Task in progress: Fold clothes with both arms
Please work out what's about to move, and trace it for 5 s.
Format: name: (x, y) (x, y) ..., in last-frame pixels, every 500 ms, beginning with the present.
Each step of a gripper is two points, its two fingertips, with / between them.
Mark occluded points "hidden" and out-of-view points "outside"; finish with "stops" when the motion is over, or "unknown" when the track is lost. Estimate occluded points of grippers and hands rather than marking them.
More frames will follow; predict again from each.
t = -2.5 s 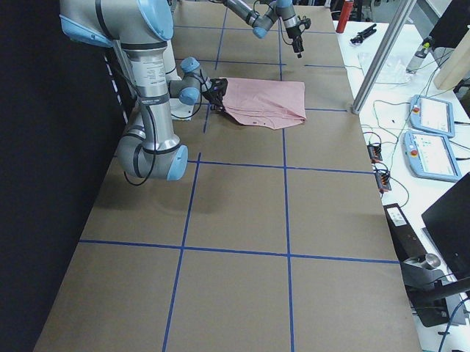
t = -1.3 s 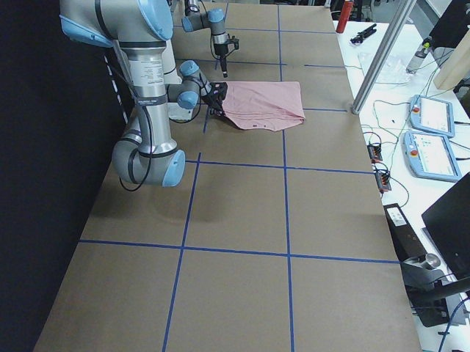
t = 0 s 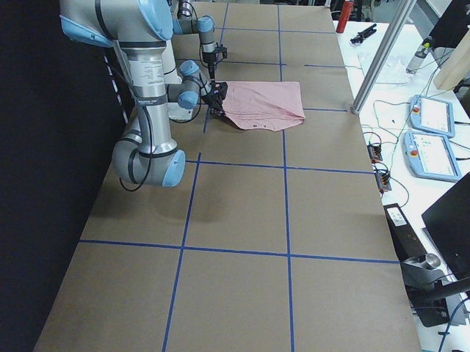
pink garment: (261, 104) (261, 104) (261, 104) (255, 104) (248, 104) (246, 105) (249, 108) stops
robot's left gripper: (213, 82)/(213, 85) (213, 83)/(213, 86) (213, 85)/(213, 85) (214, 81)/(214, 81) (208, 61)/(208, 62) (213, 54)/(213, 54) (237, 59)/(237, 60) (264, 67)/(264, 69) (291, 59)/(290, 67) (290, 53)/(287, 62) (290, 33)/(284, 41)
robot's right gripper: (224, 114)/(224, 115) (224, 114)/(224, 114) (224, 114)/(224, 114) (224, 112)/(224, 112) (217, 95)/(216, 96) (216, 93)/(216, 93) (238, 98)/(238, 98) (265, 107)/(265, 107) (298, 115)/(297, 126) (303, 114)/(303, 127) (296, 122)/(301, 135)

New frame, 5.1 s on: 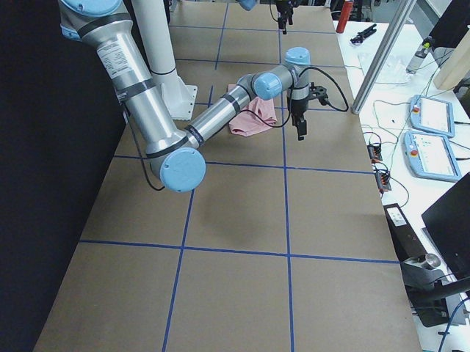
robot's left gripper: (290, 28)/(285, 37) outside/(284, 6) outside outside stops
robot's right gripper: (295, 126)/(301, 140) (289, 172)/(300, 191) (260, 221)/(266, 246) (245, 230)/(247, 256) stops

